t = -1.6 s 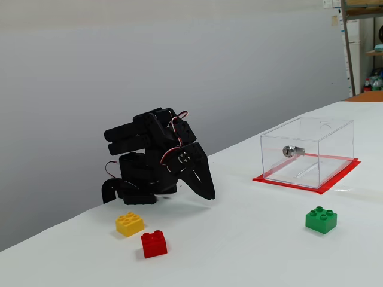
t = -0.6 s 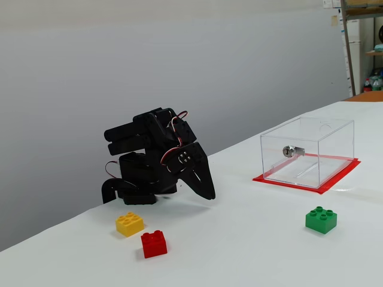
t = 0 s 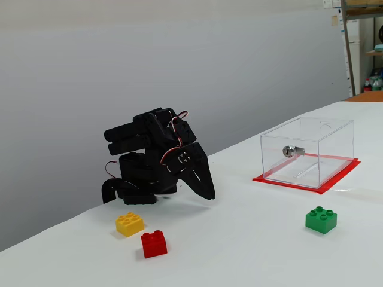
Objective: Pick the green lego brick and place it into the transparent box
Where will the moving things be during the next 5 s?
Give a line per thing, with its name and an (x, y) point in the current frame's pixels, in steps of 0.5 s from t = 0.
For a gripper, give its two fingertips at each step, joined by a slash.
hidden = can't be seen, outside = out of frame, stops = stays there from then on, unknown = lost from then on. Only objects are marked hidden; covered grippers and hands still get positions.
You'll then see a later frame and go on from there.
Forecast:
gripper: (212, 200)/(212, 200) (212, 200)/(212, 200) (215, 186)/(215, 186) (239, 163)/(239, 163) (277, 154)/(277, 154) (305, 162)/(305, 162) (312, 176)/(312, 176) (316, 186)/(313, 188) (326, 188)/(307, 210) (331, 206)/(313, 227) (331, 214)/(314, 236)

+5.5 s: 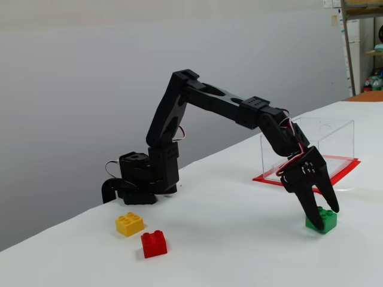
green lego brick: (321, 220) (324, 216) (312, 180) (278, 153) (284, 120) (289, 93) (292, 97) (308, 107) (310, 127) (315, 160) (315, 160)
gripper: (332, 216)/(320, 231) (328, 218)/(321, 226) (320, 179)/(314, 186) (290, 153)/(282, 158) (296, 107)/(293, 111) (291, 90)/(294, 92) (291, 93)/(297, 96) (303, 105)/(309, 108) (300, 104)/(312, 109) (300, 104)/(314, 109) (294, 106)/(294, 106)

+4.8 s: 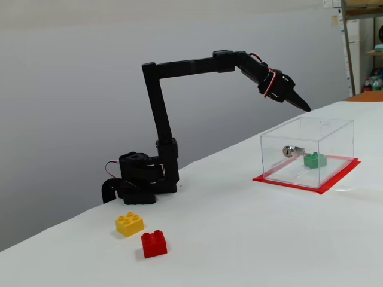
gripper: (298, 109)/(301, 110) (283, 105)/(283, 105) (265, 130)/(265, 130) (243, 163)/(243, 163) (232, 175)/(232, 175) (228, 193)/(228, 193) (218, 199)/(218, 199) (213, 200)/(213, 200) stops

